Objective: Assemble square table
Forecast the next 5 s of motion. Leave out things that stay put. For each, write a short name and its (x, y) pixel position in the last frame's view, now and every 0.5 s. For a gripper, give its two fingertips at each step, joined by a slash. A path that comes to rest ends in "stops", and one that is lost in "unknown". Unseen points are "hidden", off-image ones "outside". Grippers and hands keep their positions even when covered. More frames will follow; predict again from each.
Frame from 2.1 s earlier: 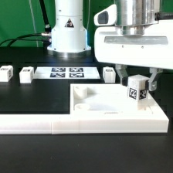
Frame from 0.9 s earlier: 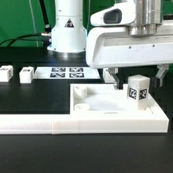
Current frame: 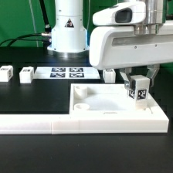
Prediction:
gripper: (133, 88)/(145, 86) (133, 88)/(146, 87) (132, 87)/(147, 88) (132, 86)/(145, 88) (135, 85)/(143, 88) (131, 84)/(150, 90) (126, 86)/(158, 89) (124, 88)/(157, 87) (125, 89)/(155, 86) (127, 89)/(152, 86) (132, 88)/(146, 87)

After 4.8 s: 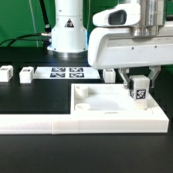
white square tabletop: (109, 102) (109, 102) (105, 100) (103, 100) stops
white table leg: (139, 94) (139, 93) (132, 93) (128, 93) stops
gripper: (132, 88)/(146, 87) (132, 88)/(147, 88) (127, 87)/(141, 89) (119, 83)/(145, 88) (108, 76)/(140, 77) (106, 74)/(138, 76) (105, 73)/(136, 72) (104, 72)/(134, 72) (110, 69)/(136, 68) (108, 68)/(132, 67) (101, 70)/(124, 69)

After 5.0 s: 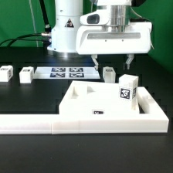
white table leg: (109, 75) (109, 75) (109, 75) (109, 75) (109, 75) (109, 75) (109, 75) (109, 75) (108, 74) (107, 73) (103, 63)
gripper: (101, 70)/(124, 69) (101, 70)/(123, 70) (98, 71)/(120, 71) (97, 69)/(119, 69) (98, 72)/(120, 71) (98, 72)/(120, 71) (96, 70)/(118, 70) (97, 75)/(118, 74) (101, 75)/(114, 74) (102, 74)/(111, 74) (97, 61)/(107, 61)

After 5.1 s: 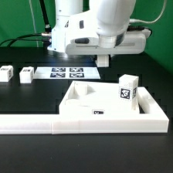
white table leg: (102, 61) (101, 67) (101, 61) (95, 63) (88, 65) (84, 66) (78, 69) (74, 71) (70, 73) (74, 77) (76, 82)
gripper: (96, 59)/(107, 59) (94, 67)/(105, 66) (94, 61)/(106, 60) (93, 60)/(105, 60) (77, 57)/(90, 58) (76, 59)/(89, 60) (69, 63)/(83, 63) (68, 64)/(83, 65) (59, 68)/(74, 69) (68, 71)/(82, 72) (68, 75)/(83, 76)

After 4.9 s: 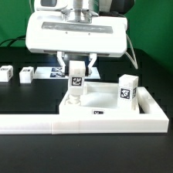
white square tabletop: (103, 100) (102, 100) (100, 100) (99, 99) (98, 99) (95, 100) (89, 100) stops
white table leg: (128, 93) (128, 93) (127, 92) (127, 92) (126, 92) (123, 92) (116, 93) stops
white table leg: (77, 81) (76, 84) (75, 86) (74, 87) (73, 87) (70, 87) (61, 87) stops
gripper: (68, 75)/(83, 76) (67, 77)/(82, 78) (67, 80)/(82, 81) (67, 81)/(81, 82) (66, 81)/(80, 82) (61, 81)/(76, 82) (54, 82)/(68, 83) (53, 83)/(67, 83) (44, 74)/(76, 74) (44, 70)/(77, 70) (41, 69)/(75, 69)

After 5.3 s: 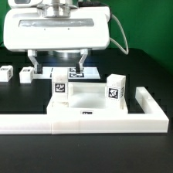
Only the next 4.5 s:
white square tabletop: (88, 100) (88, 100) (88, 100) (89, 100) (91, 99) (92, 99) (93, 98) (95, 98) (93, 98) (92, 98)
white table leg: (116, 93) (116, 93) (116, 93) (118, 92) (121, 91) (123, 90) (126, 87) (129, 84) (128, 85) (126, 86)
white table leg: (60, 88) (60, 88) (60, 88) (62, 87) (64, 87) (68, 88) (77, 88) (85, 87) (79, 88) (76, 88)
gripper: (41, 74)/(74, 73) (46, 78)/(79, 74) (43, 80)/(76, 78) (47, 81)/(78, 78) (55, 80)/(70, 79) (62, 81)/(76, 81) (76, 81)/(88, 81) (82, 81)/(90, 81) (78, 81)/(93, 81) (70, 83)/(98, 81)

